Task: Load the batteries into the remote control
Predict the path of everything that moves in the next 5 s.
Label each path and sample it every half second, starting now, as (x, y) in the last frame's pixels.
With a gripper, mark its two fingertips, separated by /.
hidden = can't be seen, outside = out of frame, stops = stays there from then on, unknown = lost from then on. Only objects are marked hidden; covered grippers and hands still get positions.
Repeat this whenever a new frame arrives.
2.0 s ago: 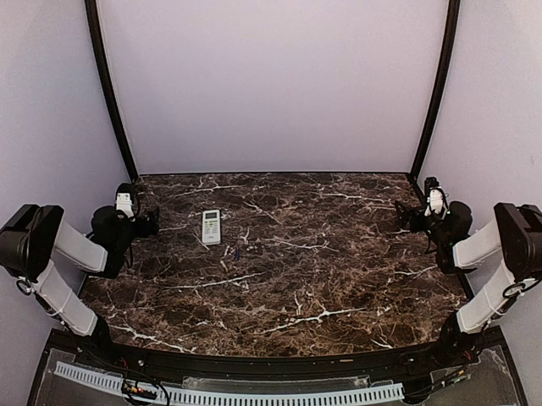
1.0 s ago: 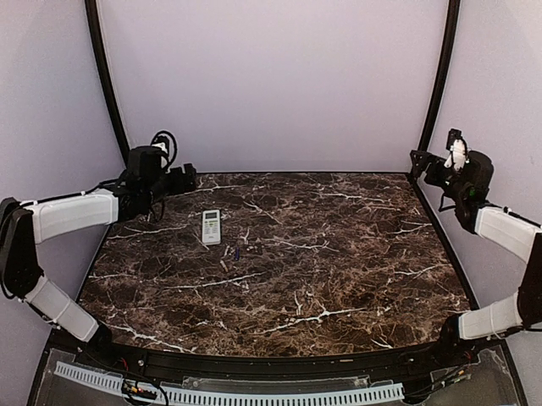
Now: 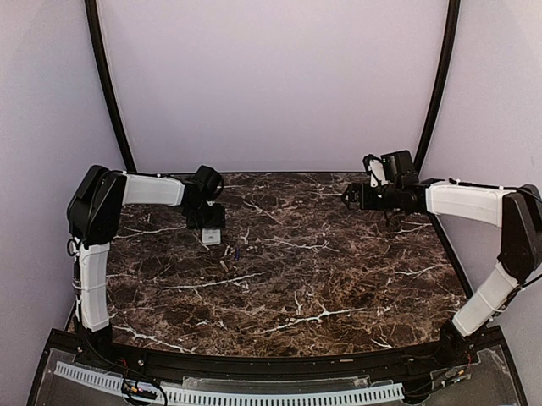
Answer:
white remote control: (211, 227) (211, 229) (227, 141) (251, 159) (249, 156) (244, 146) (237, 148) (230, 149) (215, 148) (205, 149) (204, 154)
robot's left gripper: (202, 226)/(223, 225) (205, 226)/(221, 224) (223, 132)/(236, 135) (248, 145)/(257, 162) (246, 143)/(254, 162) (212, 134)/(237, 150) (210, 141)/(232, 146) (227, 150)/(240, 152) (220, 153)/(224, 153) (204, 147)/(207, 145) (206, 156)/(208, 152)
robot's right gripper: (342, 198)/(369, 198) (341, 192)/(368, 191) (280, 177)/(292, 147) (247, 196)/(240, 156) (239, 198)/(231, 175) (232, 169)/(246, 151) (226, 177)/(244, 157) (224, 182)/(239, 159) (221, 196)/(244, 156) (243, 226)/(254, 165) (219, 209)/(223, 173)

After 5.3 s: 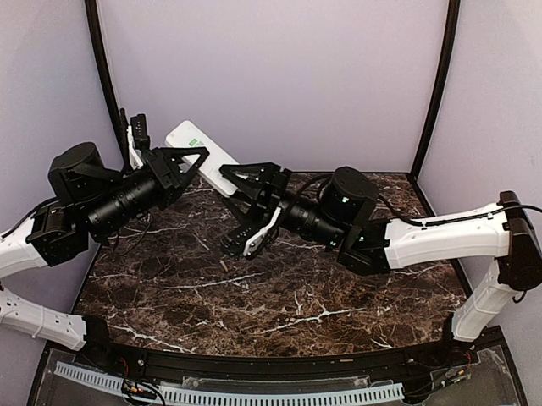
white remote control: (204, 158) (204, 162) (204, 168) (194, 163) (190, 160) (192, 163) (190, 164) (187, 164) (183, 164) stops
white battery cover: (229, 180) (229, 183) (230, 187) (221, 181) (216, 178) (218, 179) (217, 180) (214, 179) (210, 178) (207, 176) (207, 175)
robot's left gripper: (205, 155)/(207, 151) (202, 153)/(203, 149) (201, 163)/(201, 159) (187, 157)/(188, 152) (190, 159)/(191, 154) (189, 158)/(189, 154) (190, 165)/(191, 160) (185, 161)/(186, 156) (184, 163)/(185, 158) (179, 162)/(180, 158) (179, 163)/(180, 158)
robot's right gripper: (218, 193)/(221, 169) (220, 180)/(220, 172) (223, 189)/(223, 181) (228, 203)/(227, 178) (217, 187)/(217, 163) (216, 178)/(215, 171) (221, 188)/(220, 179) (224, 186)/(223, 176) (220, 182)/(219, 176) (219, 174)/(219, 171) (219, 177)/(219, 172)

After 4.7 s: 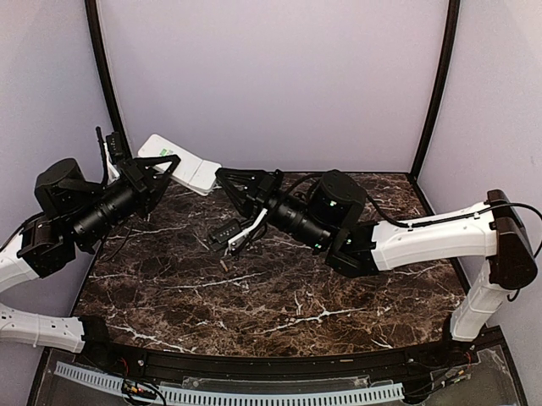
white remote control: (179, 164) (180, 163) (180, 163) (179, 163) (176, 168) (172, 174) (173, 180) (190, 184) (196, 184) (200, 193) (236, 256)
white battery cover: (206, 175) (207, 175) (207, 174) (205, 174) (206, 236) (211, 341) stops
robot's left gripper: (178, 163)/(179, 159) (180, 162)/(181, 158) (180, 161)/(181, 157) (179, 160)/(180, 155) (178, 171)/(179, 166) (168, 170)/(170, 166) (170, 180)/(173, 177) (192, 183)/(195, 180) (199, 186)/(202, 183) (195, 186)/(201, 179) (134, 186)/(146, 168)
robot's right gripper: (219, 174)/(219, 172) (219, 177)/(218, 171) (214, 180)/(214, 174) (214, 178)/(214, 175) (212, 178)/(212, 176) (213, 183)/(213, 178) (212, 182)/(226, 134) (190, 218)/(208, 173) (195, 218)/(211, 184) (200, 209)/(211, 186) (249, 274)/(249, 251)

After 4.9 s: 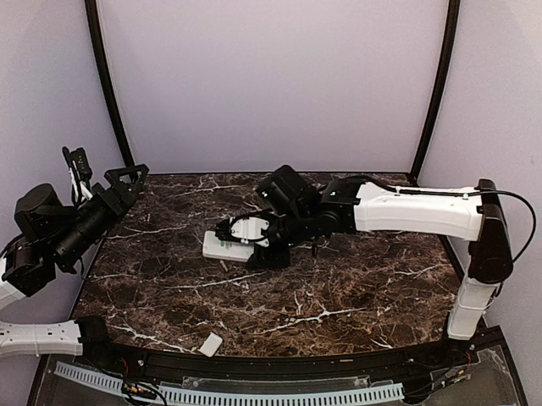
white remote control: (232, 247) (251, 296) stops
robot's left gripper: (137, 186)/(149, 168) (134, 200)/(153, 185) (139, 203)/(162, 193) (148, 214)/(180, 207) (154, 243)/(183, 234) (146, 257)/(172, 246) (148, 261)/(170, 250) (154, 259)/(175, 250) (182, 264)/(203, 264) (223, 268)/(245, 288) (235, 283)/(242, 315)
robot's right gripper: (246, 267)/(247, 244) (266, 309)/(262, 290) (265, 308)/(260, 288) (264, 306)/(257, 282) (225, 230)/(238, 216) (230, 247)/(245, 241) (236, 253)/(245, 249) (242, 257)/(244, 256) (266, 243)/(269, 243) (287, 247)/(289, 246) (299, 259)/(301, 258)

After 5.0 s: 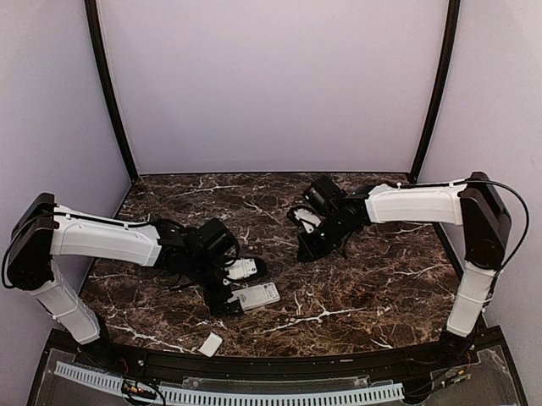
white remote control: (251, 298) (251, 298) (257, 297) (280, 299) (286, 300) stops
dark blue battery: hidden hidden hidden hidden (322, 278) (313, 289) (308, 295) stops
robot's left gripper: (235, 283)/(242, 315) (237, 290)/(243, 319) (245, 292)/(249, 309) (274, 293)/(279, 312) (269, 292)/(277, 319) (265, 296)/(272, 316) stops
robot's right gripper: (299, 259)/(301, 258) (305, 264)/(306, 263) (307, 263)/(309, 262) (320, 261)/(322, 261) (321, 279)/(323, 279) (313, 291)/(315, 291) (308, 298)/(310, 297) (306, 297)/(308, 297) (304, 295)/(306, 295) (300, 293)/(307, 292) (299, 285)/(308, 284)

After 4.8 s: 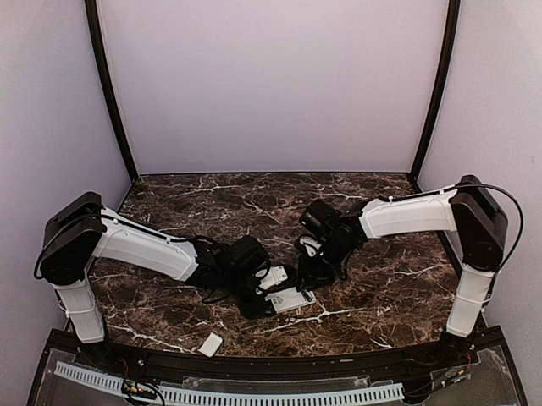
robot's right gripper: (298, 289)/(307, 289) (308, 271)/(311, 261) (316, 300)/(311, 288) (314, 302)/(310, 294) (313, 301)/(310, 295) (311, 303)/(309, 299) (310, 302)/(308, 298) (297, 265)/(300, 261) (315, 290)/(319, 289) (311, 291)/(316, 291) (306, 291)/(309, 290)

